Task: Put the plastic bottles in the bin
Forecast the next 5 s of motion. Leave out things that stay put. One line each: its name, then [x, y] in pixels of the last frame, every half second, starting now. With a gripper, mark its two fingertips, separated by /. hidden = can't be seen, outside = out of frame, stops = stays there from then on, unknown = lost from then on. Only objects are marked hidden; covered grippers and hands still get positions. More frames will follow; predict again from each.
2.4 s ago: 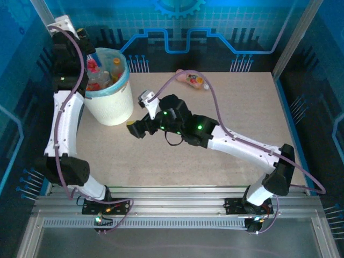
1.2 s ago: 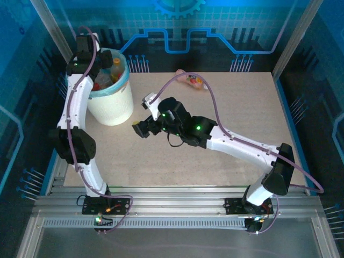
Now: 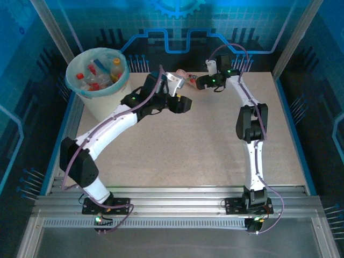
pink plastic bottle: [191, 80] [190, 80] [189, 80] [188, 80] [187, 80] [186, 78] [180, 76] [158, 89] [149, 98] [123, 75] [97, 52]
robot's left gripper: [181, 98]/[191, 102] [188, 101]/[198, 105] [188, 102]/[198, 105] [189, 103]/[199, 106] [185, 109]/[195, 112] [182, 108]/[192, 112] [170, 98]/[182, 103] [140, 92]/[153, 90] [141, 92]/[149, 89] [128, 83]/[137, 80] [72, 40]/[89, 37]
robot's right gripper: [198, 84]/[212, 81] [197, 91]/[208, 88] [195, 91]/[203, 89] [195, 90]/[201, 88] [192, 93]/[198, 91] [193, 92]/[197, 90] [188, 87]/[192, 86] [171, 111]/[174, 108] [171, 125]/[174, 121] [168, 131]/[176, 118] [170, 127]/[180, 114]

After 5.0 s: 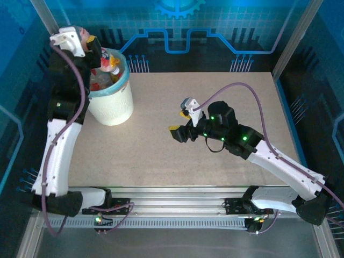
pink plastic bottle: [97, 52] [81, 74] [86, 79] [91, 80] stops
robot's left gripper: [72, 40]/[89, 38] [63, 73]/[77, 69] [69, 71]/[89, 68] [65, 56]/[78, 54] [82, 73]/[87, 72] [68, 70]/[87, 65] [119, 124]/[135, 127] [113, 128]/[132, 129] [109, 124]/[127, 123] [110, 121]/[128, 120] [111, 121]/[129, 120]
robot's right gripper: [170, 127]/[180, 114] [173, 130]/[183, 117] [171, 133]/[181, 120] [169, 135]/[180, 122] [170, 136]/[180, 123] [172, 129]/[185, 117] [228, 119]/[249, 118] [221, 134]/[239, 129] [221, 122]/[238, 118] stops

